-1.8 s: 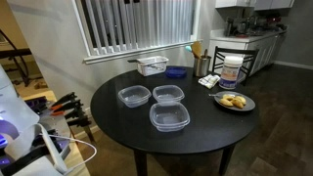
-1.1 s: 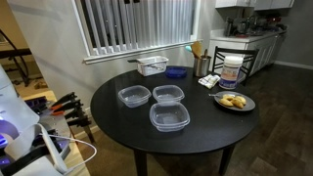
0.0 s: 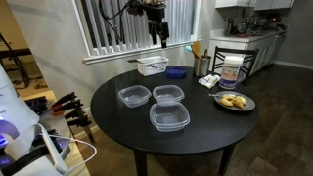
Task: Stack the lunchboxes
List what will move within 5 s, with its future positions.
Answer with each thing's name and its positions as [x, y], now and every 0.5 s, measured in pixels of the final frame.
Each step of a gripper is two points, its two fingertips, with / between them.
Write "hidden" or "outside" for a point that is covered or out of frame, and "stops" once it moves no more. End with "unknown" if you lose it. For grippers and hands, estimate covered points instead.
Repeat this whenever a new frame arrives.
clear plastic lunchbox: [168, 95] [168, 95] [168, 95] [168, 95] [168, 95] [168, 95] [168, 95] [169, 94] [169, 91] [162, 83] [149, 74]
gripper: [164, 48]/[156, 44] [170, 57]/[162, 54] [171, 57]/[163, 53] [171, 57]/[162, 54] [168, 69]/[161, 64] [165, 81]/[159, 77] [166, 95]/[162, 90] [167, 91]/[165, 89] [166, 88]/[166, 88] [160, 80]/[159, 80] [145, 72]/[145, 72]

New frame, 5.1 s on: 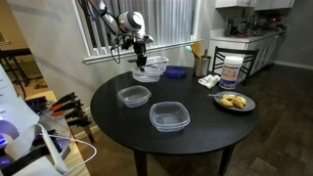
clear plastic lunchbox: [147, 74] [131, 80] [130, 82] [136, 88] [140, 93] stops
gripper: [143, 73]/[142, 73] [127, 78]/[126, 78] [126, 80]/[126, 80] [134, 83]/[133, 83] [136, 83]/[131, 83] [143, 79]/[136, 79] [157, 87]/[153, 83] [161, 99]/[159, 92] [169, 97]/[166, 91] [166, 112]/[164, 105] [165, 112]/[164, 108]

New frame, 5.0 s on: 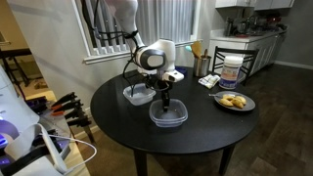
clear plastic lunchbox: [168, 112] [171, 106] [165, 87] [149, 77] [142, 81] [140, 87] [140, 91] [140, 91] [140, 91] [144, 90] [145, 88]
gripper: [165, 112]/[164, 108] [167, 106]/[166, 105] [161, 87]/[160, 87] [142, 76]/[142, 76] [133, 82]/[132, 82] [136, 87]/[135, 87] [139, 86]/[134, 85] [139, 84]/[133, 83] [138, 85]/[134, 84] [138, 86]/[137, 86] [139, 85]/[138, 85]

